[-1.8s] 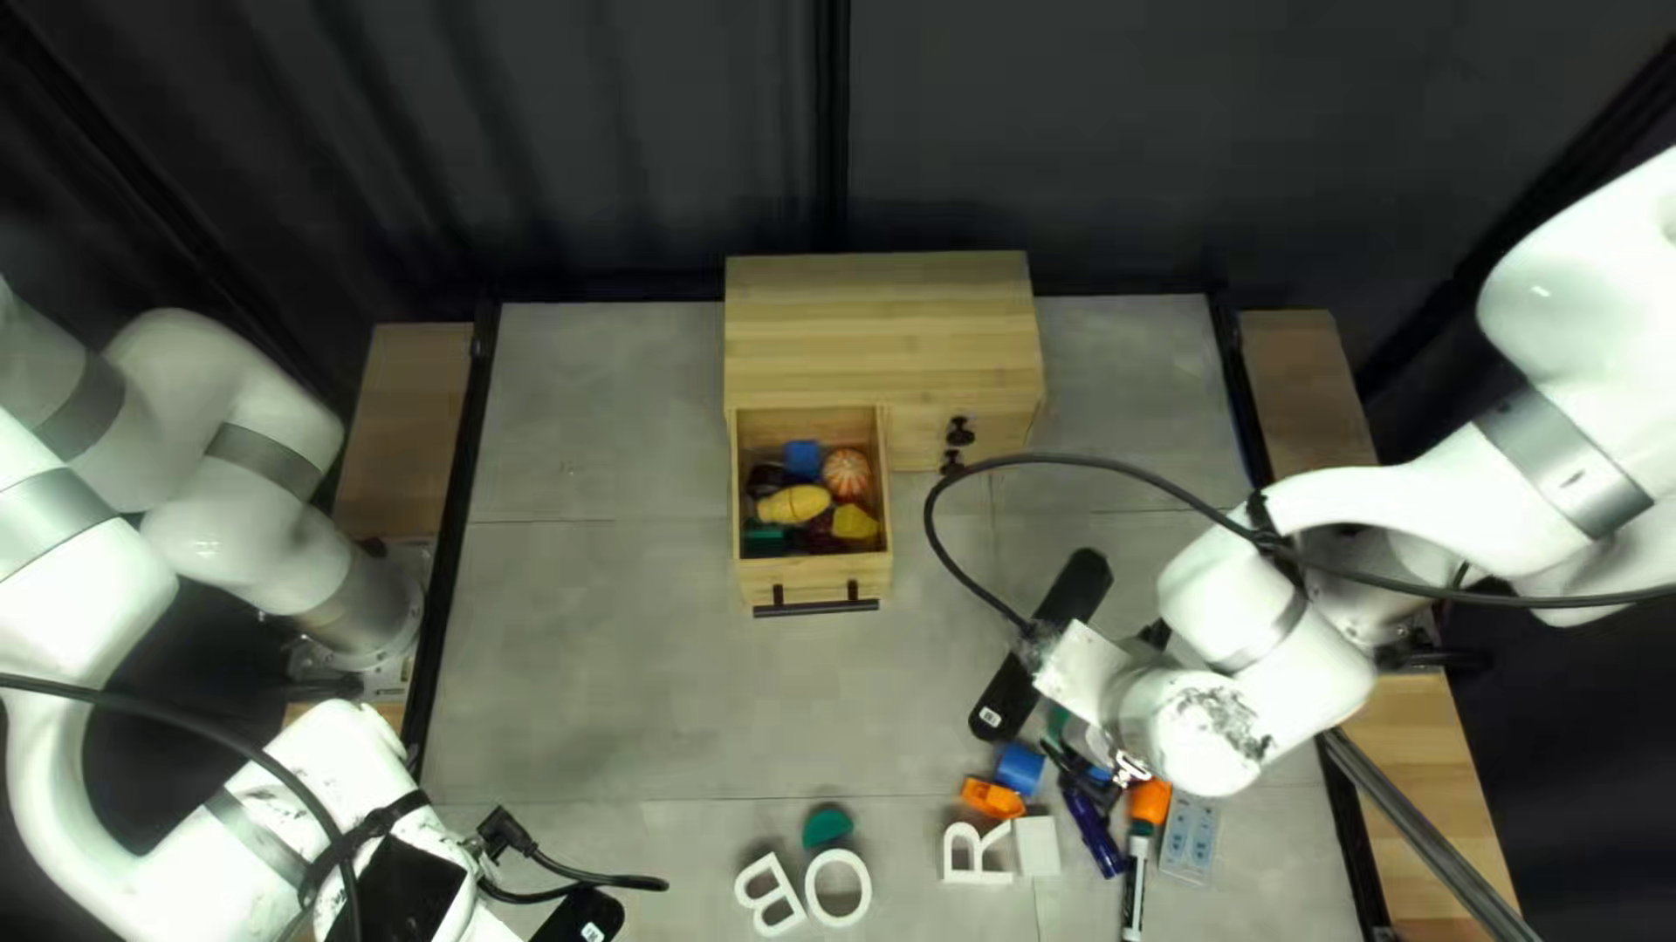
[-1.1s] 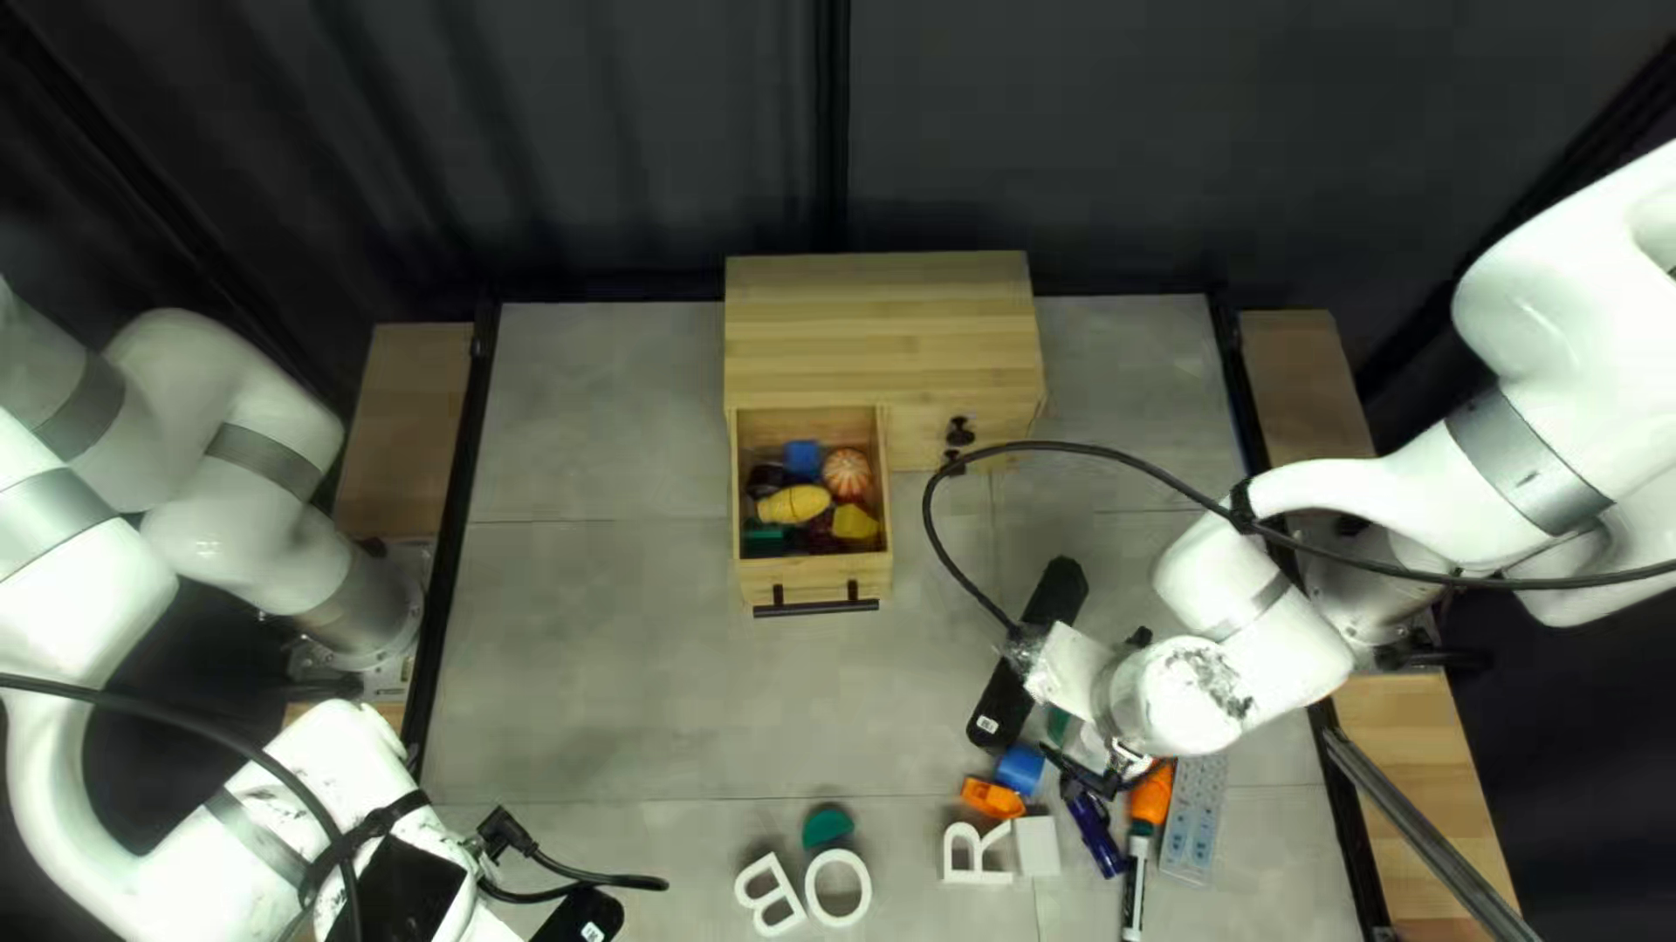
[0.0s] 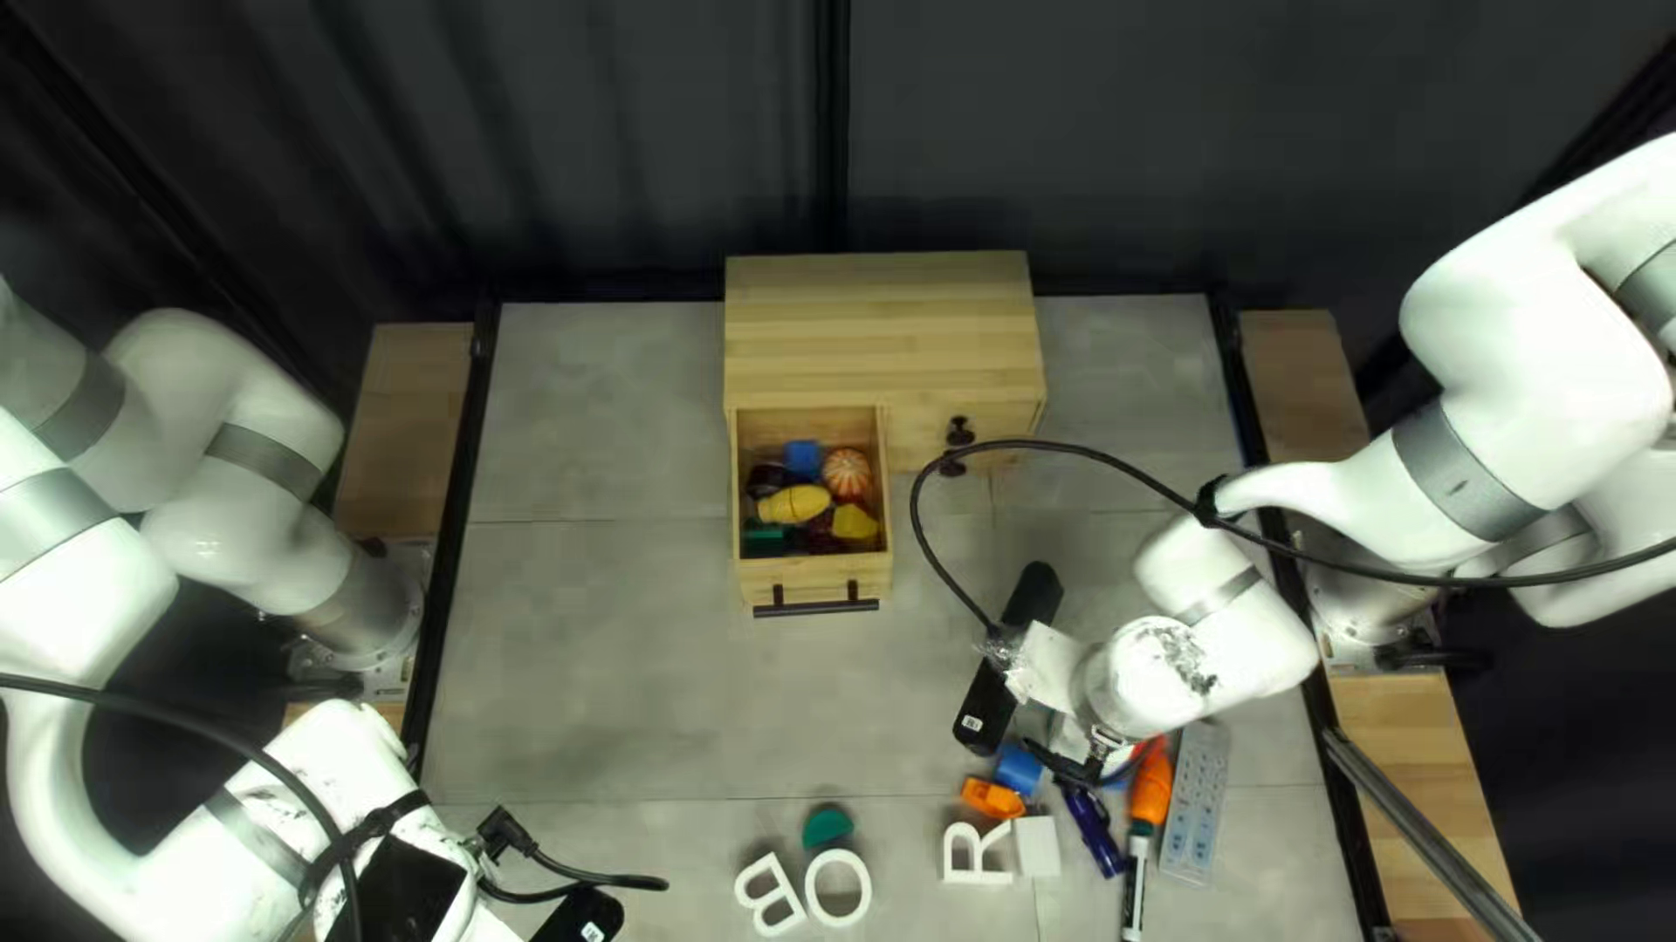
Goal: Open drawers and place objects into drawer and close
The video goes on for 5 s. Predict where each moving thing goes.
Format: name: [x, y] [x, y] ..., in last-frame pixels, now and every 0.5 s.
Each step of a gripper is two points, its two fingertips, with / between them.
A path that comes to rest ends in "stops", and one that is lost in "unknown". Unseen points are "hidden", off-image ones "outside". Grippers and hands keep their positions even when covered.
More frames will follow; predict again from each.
green round block: [1071, 725] [1071, 680] hidden [851, 479] [820, 481] stops
right gripper: [1058, 743]/[1084, 706] [1054, 694]/[1083, 655] [958, 542]/[987, 503] [842, 481]/[879, 442] [833, 502]/[896, 449] [953, 605]/[1027, 546] [1100, 755]/[1162, 676] [1197, 805]/[1218, 708] [1214, 809]/[1204, 708] [1209, 813]/[1177, 713] [1202, 814]/[1150, 717]

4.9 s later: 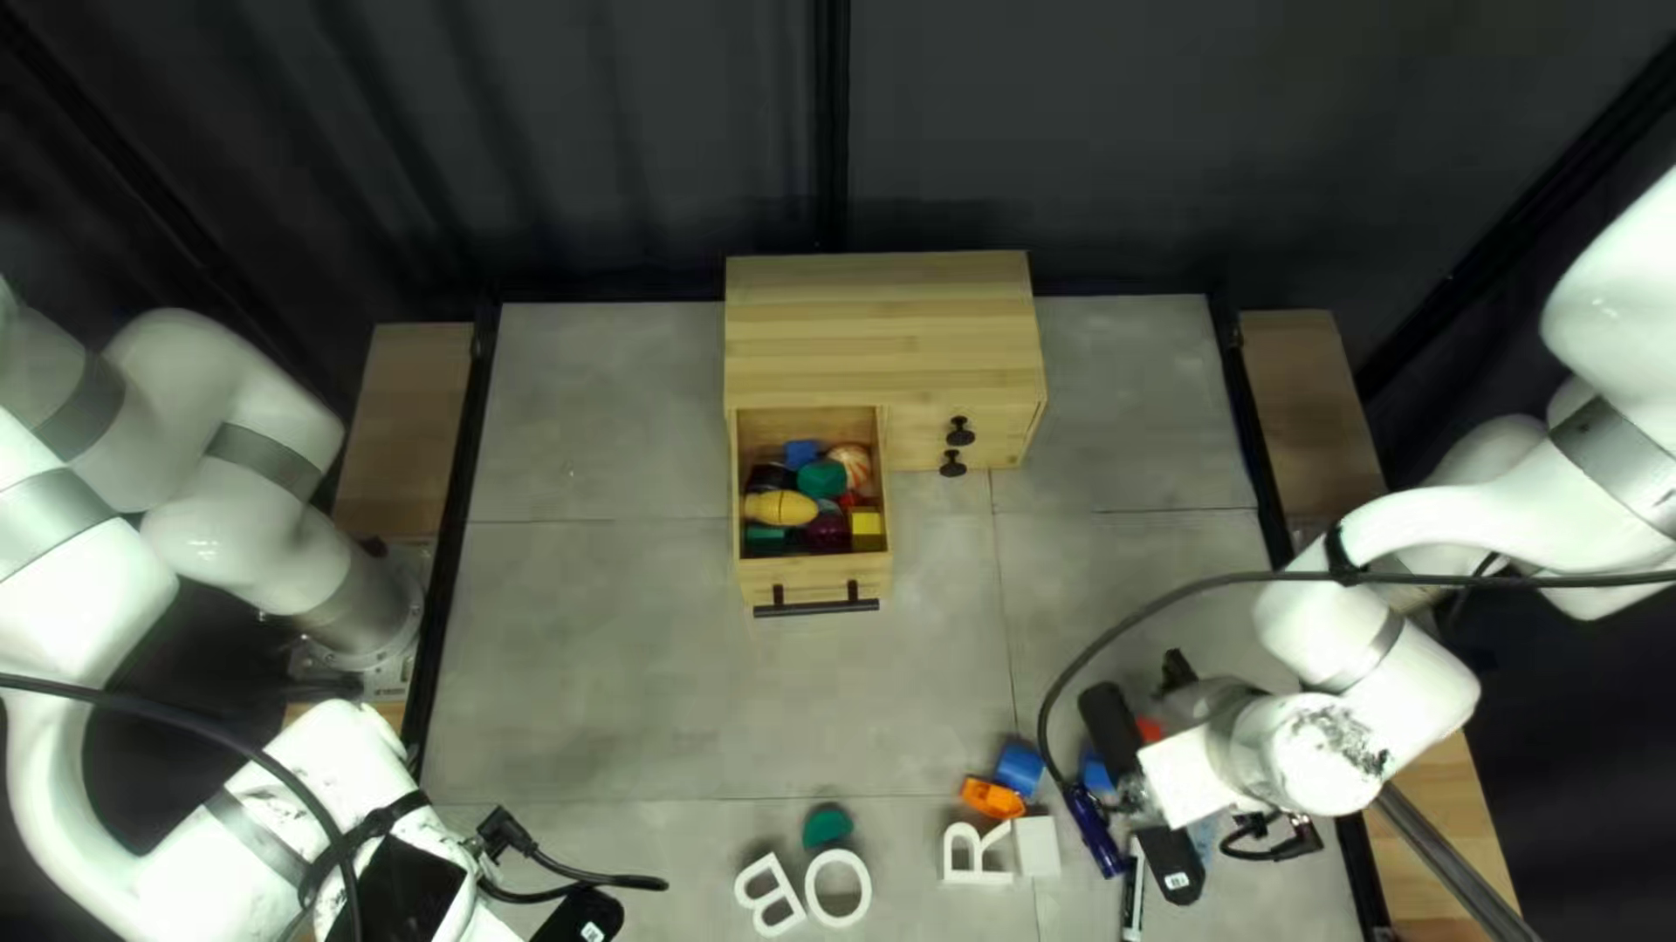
red round block: [1142, 738] [1142, 738] [1142, 738] hidden hidden [1126, 714] hidden hidden hidden [841, 510] [841, 510]
right gripper: [1205, 816]/[1155, 717] [1187, 804]/[1127, 717] [1168, 782]/[1108, 704] [1164, 772]/[1112, 708] [1149, 752]/[1122, 716] [1121, 712]/[1094, 674] [1004, 608]/[987, 566] [896, 534]/[887, 480] [880, 563]/[868, 468] [1046, 678]/[1054, 580] [1120, 749]/[1126, 651]

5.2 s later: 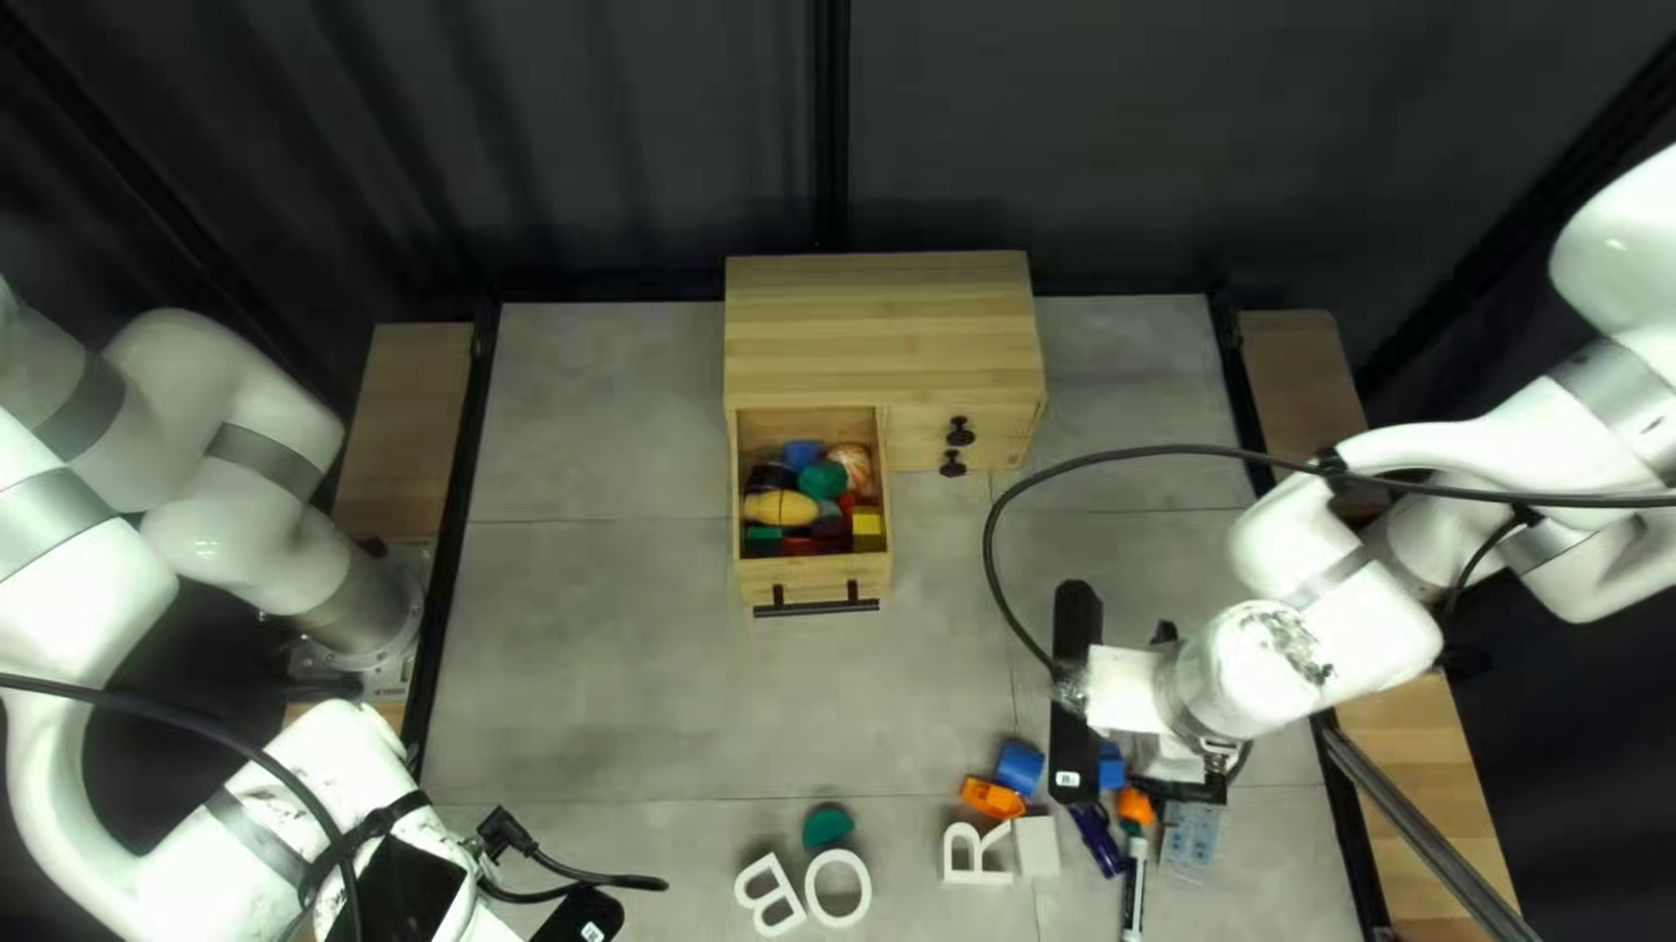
right gripper: [1129, 767]/[1129, 670] [1128, 799]/[1115, 704] [1117, 802]/[1102, 709] [1119, 800]/[1101, 709] [1134, 799]/[1113, 708] [1149, 798]/[1124, 707] [1157, 822]/[1134, 727] [1150, 827]/[1131, 735] [1150, 833]/[1135, 743] [1150, 831]/[1138, 751] [1146, 811]/[1135, 746]

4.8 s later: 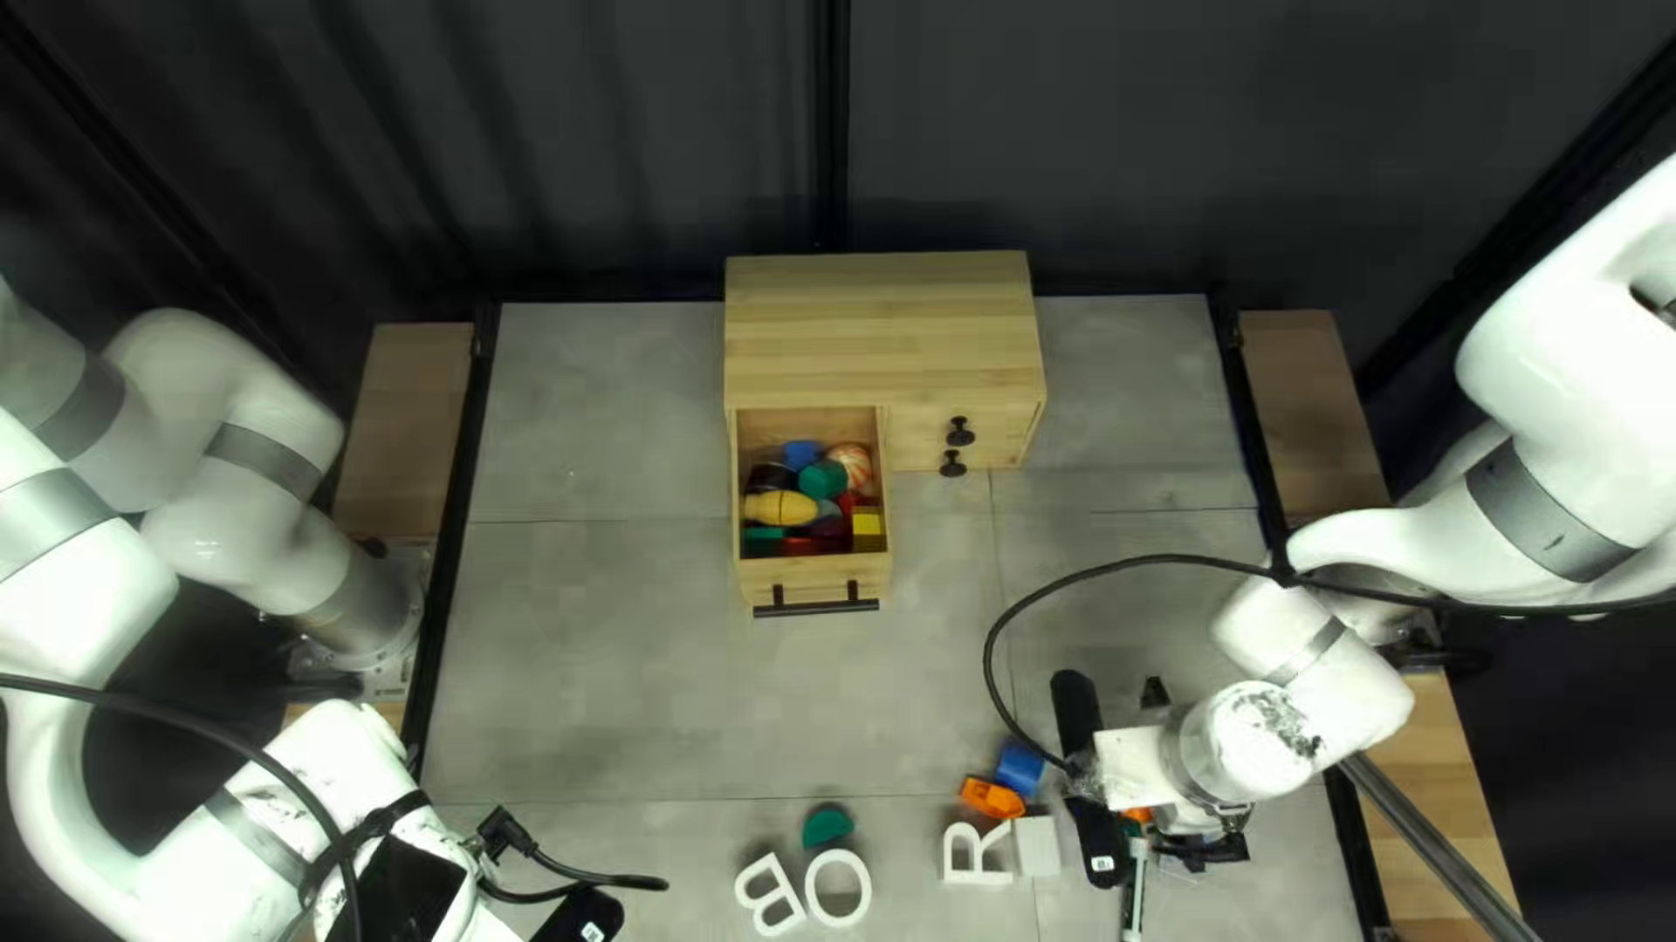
orange toy carrot: [1139, 788] hidden hidden hidden hidden [762, 529] stops
right gripper: [1150, 824]/[1139, 759] [1140, 790]/[1130, 726] [1131, 756]/[1120, 693] [995, 623]/[986, 563] [868, 514]/[859, 449] [846, 527]/[836, 436] [1035, 701]/[1008, 605] [1150, 809]/[1093, 721] [1126, 803]/[1071, 721] [1112, 789]/[1061, 713] [1101, 768]/[1073, 729]

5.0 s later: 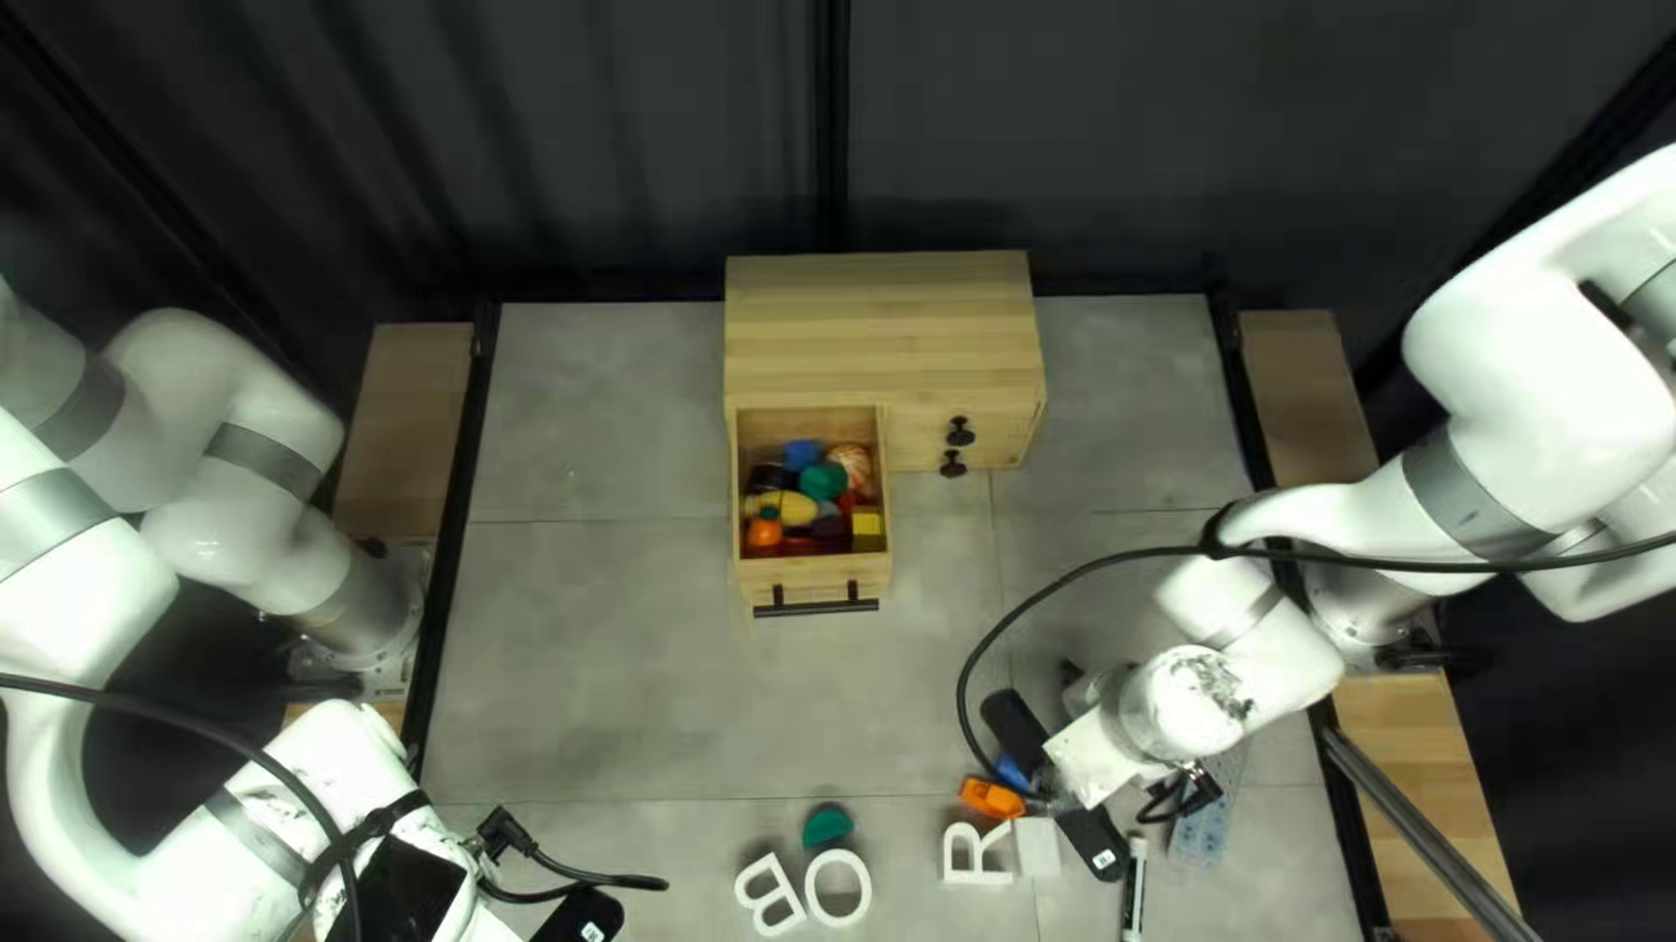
right gripper: [1100, 767]/[1074, 730] [1034, 662]/[1021, 621] [969, 557]/[969, 513] [846, 525]/[843, 480] [819, 540]/[814, 447] [978, 660]/[1005, 565] [1068, 759]/[1095, 662] [1093, 795]/[1079, 704] [1118, 831]/[1064, 746] [1091, 846]/[1024, 768] [1061, 828]/[993, 759]

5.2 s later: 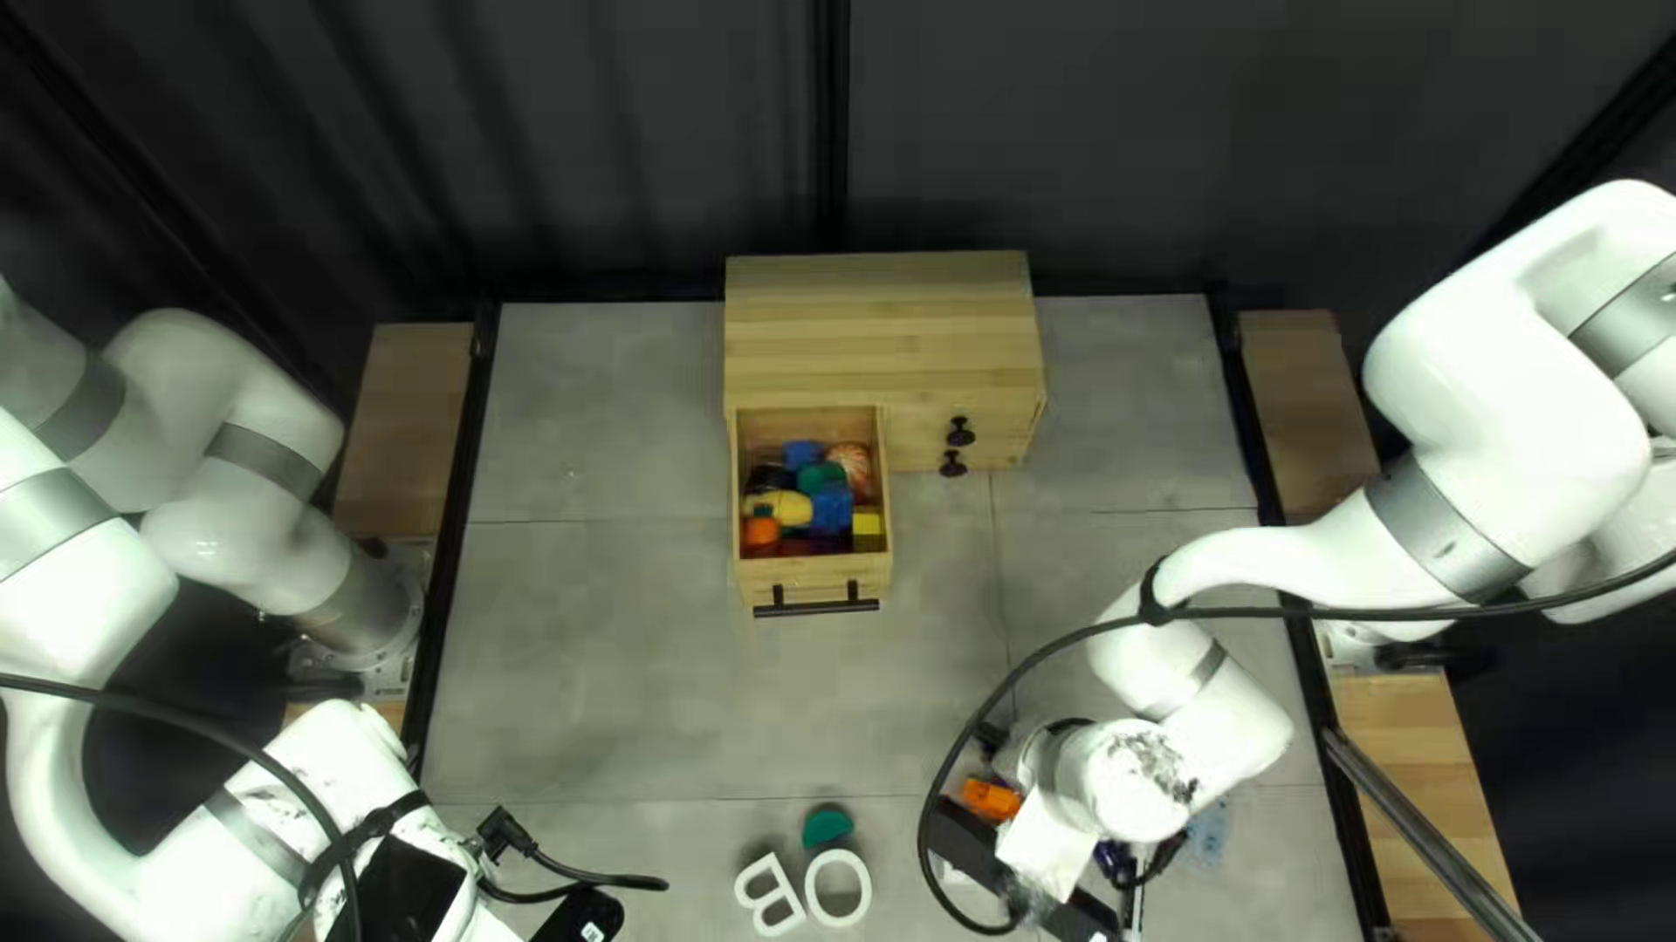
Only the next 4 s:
blue cylinder block: hidden [1019, 767] hidden hidden [948, 618] [843, 510] [807, 497] [812, 532] [812, 534]
right gripper: [1053, 819]/[985, 754] [1050, 800]/[988, 738] [1037, 784]/[1000, 746] [1034, 772]/[1003, 740] [982, 665]/[951, 631] [861, 528]/[831, 494] [895, 608]/[856, 553] [996, 773]/[942, 688] [1032, 834]/[971, 756]

